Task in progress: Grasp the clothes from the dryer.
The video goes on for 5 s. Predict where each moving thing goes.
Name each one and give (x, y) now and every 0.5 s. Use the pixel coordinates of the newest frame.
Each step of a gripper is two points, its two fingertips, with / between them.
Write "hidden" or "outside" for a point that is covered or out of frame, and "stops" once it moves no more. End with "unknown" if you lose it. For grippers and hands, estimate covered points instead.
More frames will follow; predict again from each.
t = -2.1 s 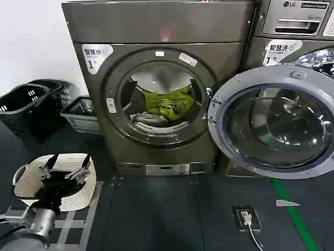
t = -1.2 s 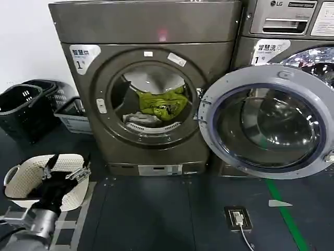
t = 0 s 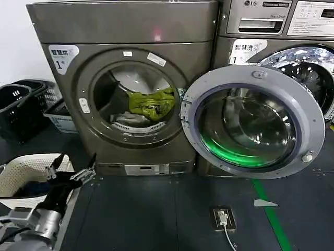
light grey cloth: (130, 120) (129, 119) (128, 122) (127, 126) (125, 132) (123, 140) (122, 146) stops
black two-finger gripper: (64, 154)/(95, 153) (64, 154)/(96, 153) (68, 154)/(100, 154) (74, 152)/(104, 153) (77, 151)/(106, 153) (77, 151)/(107, 154) (78, 149)/(107, 154) (88, 134)/(116, 139) (97, 120)/(124, 124) (111, 111)/(134, 114) (120, 104)/(141, 106)

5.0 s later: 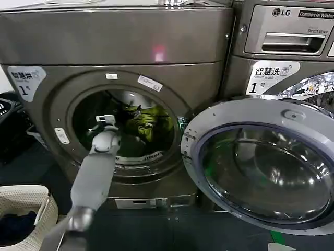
light grey cloth: (124, 146) (124, 146) (124, 146) (124, 146) (125, 146) (133, 144) (140, 143) (146, 130) (149, 119) (137, 118) (135, 118)
black two-finger gripper: (120, 104)/(141, 106) (127, 107)/(145, 115) (132, 115)/(147, 130) (132, 129)/(142, 148) (133, 139)/(138, 152) (138, 138)/(143, 147) (143, 137)/(147, 142) (144, 125)/(148, 128) (142, 114)/(146, 114) (131, 113)/(135, 113) (129, 113)/(133, 113)

